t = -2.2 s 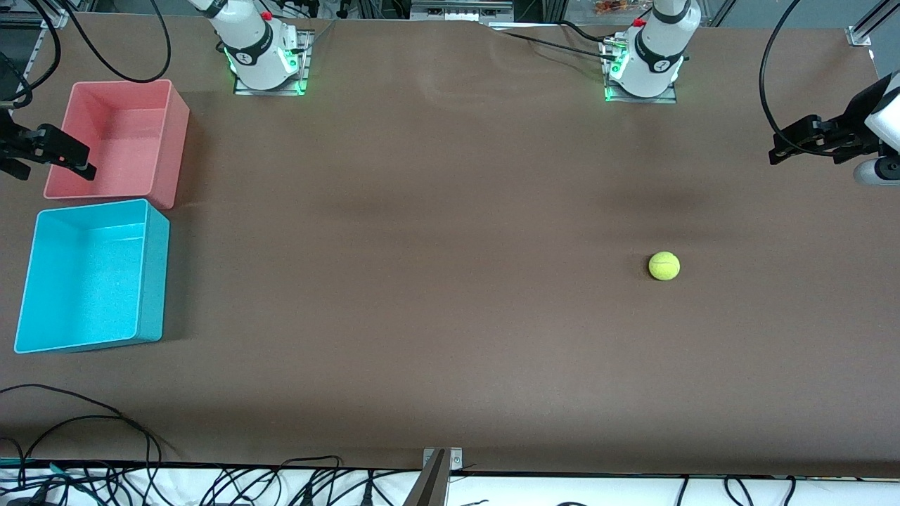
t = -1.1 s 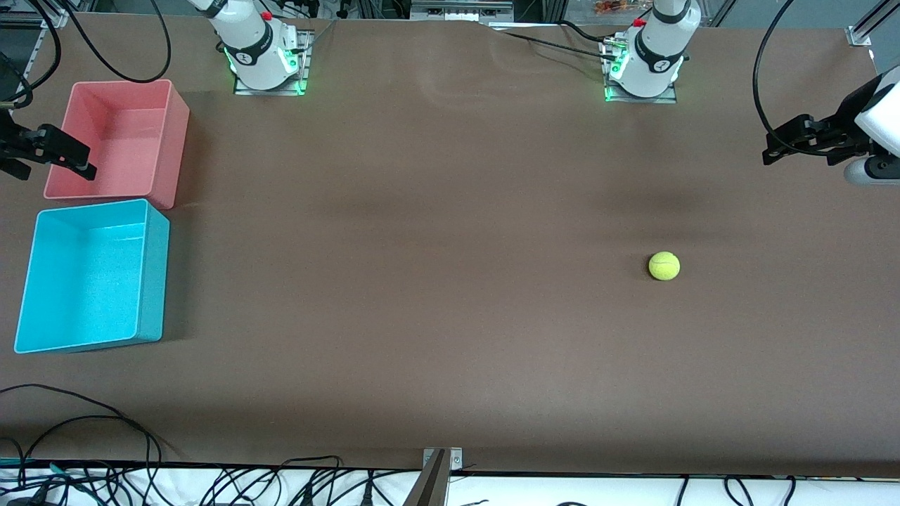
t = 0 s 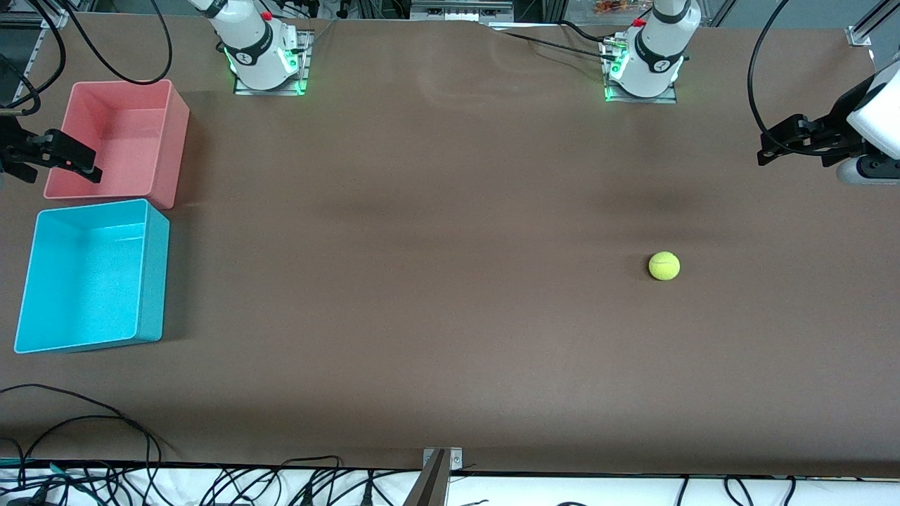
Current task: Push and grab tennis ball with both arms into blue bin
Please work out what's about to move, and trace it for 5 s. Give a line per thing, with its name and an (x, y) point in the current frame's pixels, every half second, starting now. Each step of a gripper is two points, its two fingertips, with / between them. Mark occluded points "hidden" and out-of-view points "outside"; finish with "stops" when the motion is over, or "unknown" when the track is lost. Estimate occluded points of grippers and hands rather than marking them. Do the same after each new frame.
robot's right gripper: (37, 177)/(97, 177) (37, 177)/(97, 177) (37, 177)/(97, 177) (37, 178)/(97, 177) (43, 179)/(103, 178) (46, 182)/(105, 181) (49, 183)/(107, 182) (63, 185)/(122, 182) stops

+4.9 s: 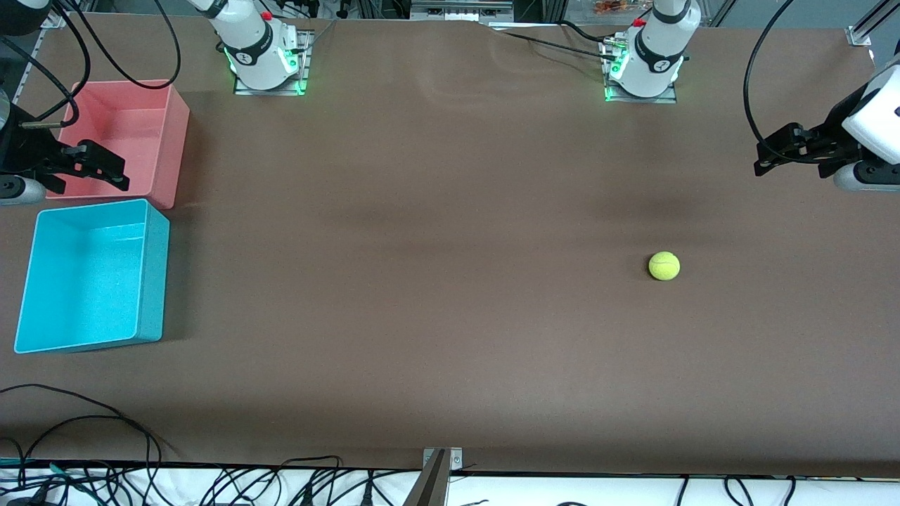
robot's left gripper: (759, 169)/(817, 171) (758, 183)/(814, 184) (754, 189)/(809, 188) (731, 210)/(780, 209) (705, 228)/(750, 227) (690, 234)/(732, 233) (690, 229)/(710, 231) (696, 226)/(697, 226) (706, 221)/(706, 221) (697, 231)/(697, 231) (695, 239)/(695, 239)

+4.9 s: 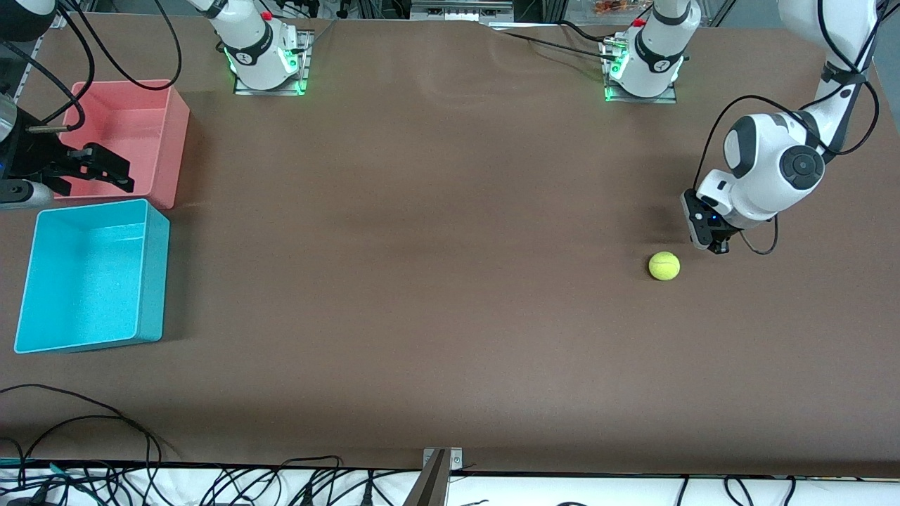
yellow tennis ball: (664, 266) (664, 266) (664, 266) (664, 266) (648, 268) (544, 278) (436, 285) (356, 283) (275, 282) (198, 279) (185, 272)
robot's left gripper: (695, 238)/(695, 239) (699, 253)/(700, 253) (695, 265)/(695, 266) (691, 268)/(691, 269) (668, 268)/(669, 268) (602, 270)/(602, 270) (647, 271)/(659, 286) (674, 250)/(705, 282) (694, 236)/(731, 266) (714, 219)/(755, 249) (738, 198)/(785, 226)
robot's right gripper: (71, 190)/(128, 187) (71, 190)/(129, 186) (71, 189)/(129, 186) (71, 189)/(129, 186) (71, 189)/(128, 186) (70, 189)/(128, 186) (81, 195)/(137, 192) (126, 224)/(175, 216) (168, 249)/(212, 238) (183, 264)/(223, 246) (181, 272)/(219, 251)

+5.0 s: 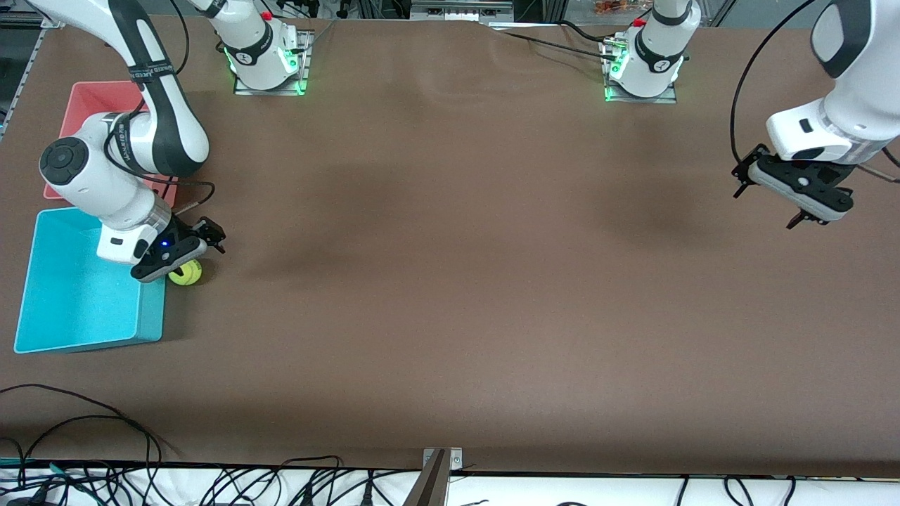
yellow tennis ball: (184, 271) (195, 264) (199, 262) (199, 263) (191, 263) (154, 254) (97, 239) (99, 247) (103, 252) (111, 254) (117, 256)
robot's left gripper: (739, 196)/(787, 224) (753, 172)/(808, 196) (760, 152)/(820, 167) (764, 126)/(827, 132) (759, 122)/(817, 126) (751, 134)/(809, 138) (744, 135)/(801, 140) (756, 140)/(813, 145) stops
robot's right gripper: (181, 272)/(219, 251) (174, 277)/(209, 253) (182, 271)/(211, 246) (182, 271)/(208, 246) (187, 274)/(206, 255) (143, 263)/(162, 242) (81, 246)/(102, 226) (85, 259)/(106, 240) (94, 259)/(114, 241) (88, 266)/(116, 240) (70, 266)/(104, 237)

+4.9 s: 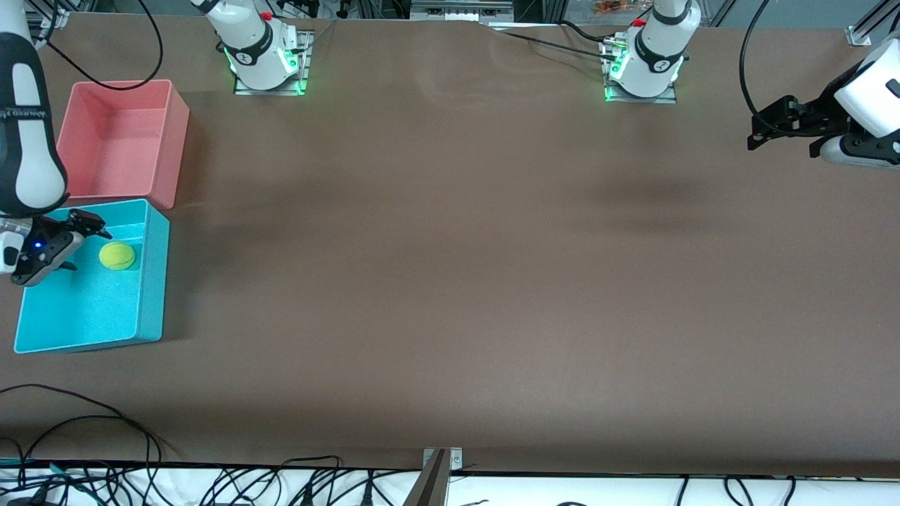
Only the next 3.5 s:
robot's right gripper: (75, 265)/(107, 236) (72, 261)/(112, 233) (86, 246)/(131, 224) (98, 228)/(148, 217) (91, 211)/(144, 208) (70, 191)/(126, 192) (54, 175)/(111, 177) (48, 180)/(105, 182)

